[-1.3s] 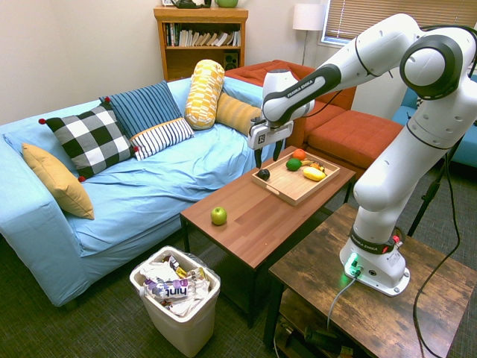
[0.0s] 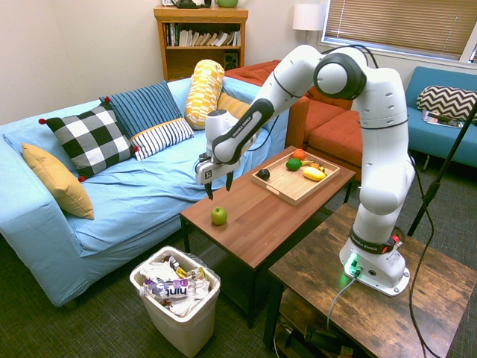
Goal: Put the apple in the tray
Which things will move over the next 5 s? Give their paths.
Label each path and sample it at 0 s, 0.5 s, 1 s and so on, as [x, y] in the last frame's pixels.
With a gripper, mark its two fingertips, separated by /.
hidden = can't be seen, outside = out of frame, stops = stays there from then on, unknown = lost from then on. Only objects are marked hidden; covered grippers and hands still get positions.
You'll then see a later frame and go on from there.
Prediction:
green apple: [218, 216] [218, 216] [218, 216] [219, 214] [221, 200] [222, 187] [232, 175] [263, 169] [287, 166] [290, 175] [290, 177]
robot gripper: [212, 199]/[228, 190] [210, 208]/[227, 199] [210, 216]/[227, 207] [213, 217]/[229, 209] [214, 204]/[230, 196] [216, 191]/[231, 183] [225, 179]/[240, 173] [256, 172]/[270, 168] [281, 169]/[295, 167] [283, 177]/[297, 175] [283, 179]/[297, 177]

